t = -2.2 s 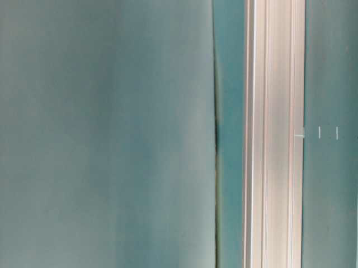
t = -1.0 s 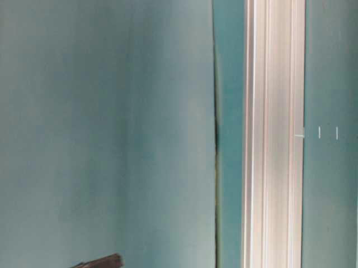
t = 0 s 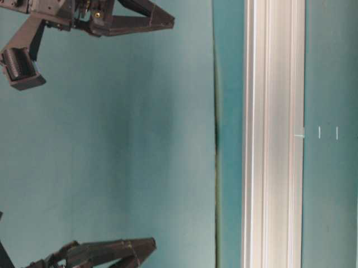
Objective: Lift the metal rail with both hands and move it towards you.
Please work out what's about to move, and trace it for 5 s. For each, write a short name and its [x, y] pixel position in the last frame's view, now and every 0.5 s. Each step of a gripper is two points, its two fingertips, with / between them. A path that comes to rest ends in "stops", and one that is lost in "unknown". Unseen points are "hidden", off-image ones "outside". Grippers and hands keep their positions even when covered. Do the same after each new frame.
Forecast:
silver aluminium rail: [274, 135] [274, 135] [274, 135] [274, 135] [274, 135] [274, 135] [274, 135] [274, 135] [274, 135] [267, 135] [221, 136]
left gripper: [153, 242]/[156, 245] [166, 239]/[176, 248] [181, 240]/[202, 256] [200, 239]/[223, 254] [219, 238]/[244, 251] [234, 238]/[262, 249] [247, 238]/[277, 248] [259, 238]/[291, 246] [265, 239]/[294, 245] [261, 241]/[286, 247] [212, 247]/[233, 252]
right gripper: [173, 25]/[175, 21] [179, 32]/[188, 23] [187, 40]/[206, 23] [210, 35]/[233, 18] [234, 31]/[260, 12] [248, 28]/[276, 9] [255, 26]/[285, 8] [262, 24]/[295, 7] [267, 21]/[297, 8] [264, 18]/[290, 8] [220, 16]/[242, 6]

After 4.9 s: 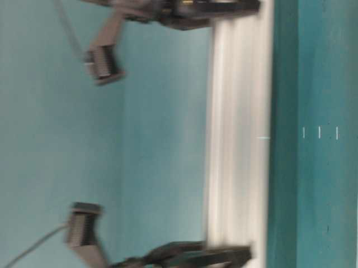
silver aluminium rail: [239, 136] [136, 133] [67, 134] [0, 134] [1, 133] [82, 133] [149, 134] [215, 135] [270, 136] [288, 137] [306, 138]
left gripper: [230, 247]/[251, 252] [126, 247]/[147, 253] outside outside [1, 262]/[4, 267] [77, 249]/[100, 264] [143, 250]/[167, 265] [208, 251]/[233, 266] [263, 253]/[288, 267] [279, 253]/[305, 267] [295, 254]/[323, 267]
right gripper: [237, 18]/[260, 7] [139, 9]/[158, 0] outside outside outside outside outside outside [261, 0]/[287, 0] [278, 0]/[305, 0] [295, 0]/[323, 0]

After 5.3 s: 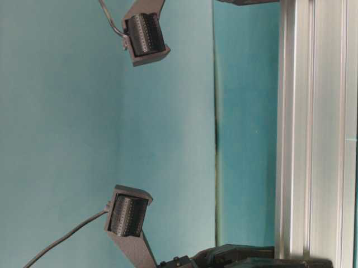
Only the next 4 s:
left gripper: [304, 254]/[332, 267] [305, 252]/[334, 265] [302, 252]/[334, 264] [290, 251]/[340, 264] [270, 251]/[332, 264] [218, 256]/[264, 266] [166, 262]/[196, 267] [133, 265]/[154, 267] outside
right gripper: [305, 0]/[333, 0] [305, 0]/[334, 0] [305, 0]/[334, 0] outside outside outside outside [143, 0]/[162, 0] outside

